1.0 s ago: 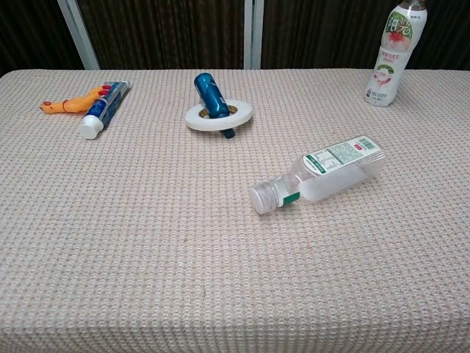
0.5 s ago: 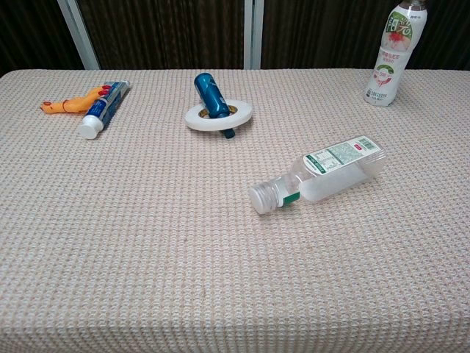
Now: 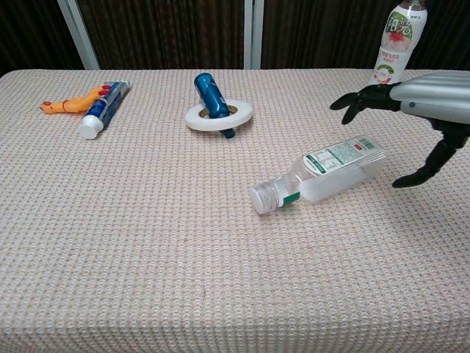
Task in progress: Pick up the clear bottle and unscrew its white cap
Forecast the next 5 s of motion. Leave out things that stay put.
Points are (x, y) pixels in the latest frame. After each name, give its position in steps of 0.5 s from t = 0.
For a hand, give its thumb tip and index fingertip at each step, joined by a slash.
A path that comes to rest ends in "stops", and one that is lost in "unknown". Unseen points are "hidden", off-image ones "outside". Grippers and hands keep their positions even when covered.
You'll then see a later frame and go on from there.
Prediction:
clear plastic bottle: (323, 174) (323, 174) (303, 143) (254, 97) (226, 82) (221, 81) stops
white bottle cap: (259, 199) (259, 199) (228, 140) (177, 40) (142, 12) (136, 10) (134, 9) (131, 6) (131, 8) stops
left robot hand: outside outside outside outside (89, 27)/(112, 0) (113, 25)/(133, 0) (120, 21)/(137, 0) (125, 15)/(137, 0) (126, 15)/(136, 0) (124, 28)/(142, 0) (124, 25)/(142, 0)
right robot hand: (394, 185)/(343, 123) (350, 185)/(311, 147) (329, 159)/(307, 126) (282, 125)/(265, 88) (253, 113)/(238, 77) (248, 112)/(234, 76) (246, 111)/(231, 75) stops

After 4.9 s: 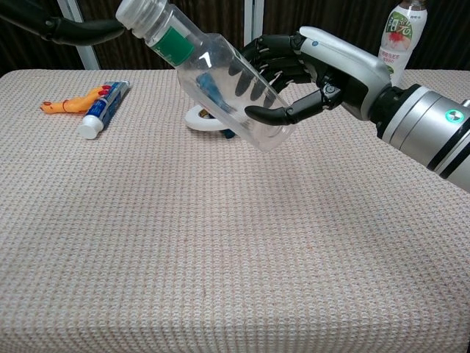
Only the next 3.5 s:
clear plastic bottle: (219, 79) (219, 78) (220, 79) (222, 79) (232, 80) (271, 109) (290, 139) (285, 157)
white bottle cap: (133, 10) (134, 9) (135, 9) (135, 4) (120, 1) (88, 105) (75, 171) (85, 177)
left robot hand: (124, 25)/(142, 0) (126, 23)/(142, 0) (125, 21)/(141, 0) (129, 16)/(140, 0) (112, 9)/(125, 0) (75, 108)/(97, 84) (54, 168)/(80, 135) outside
right robot hand: (245, 110)/(231, 74) (245, 110)/(231, 73) (247, 110)/(232, 75) (248, 110)/(233, 75) (258, 110)/(243, 75) (295, 131)/(278, 95) (320, 159)/(298, 113) (322, 181)/(295, 121)

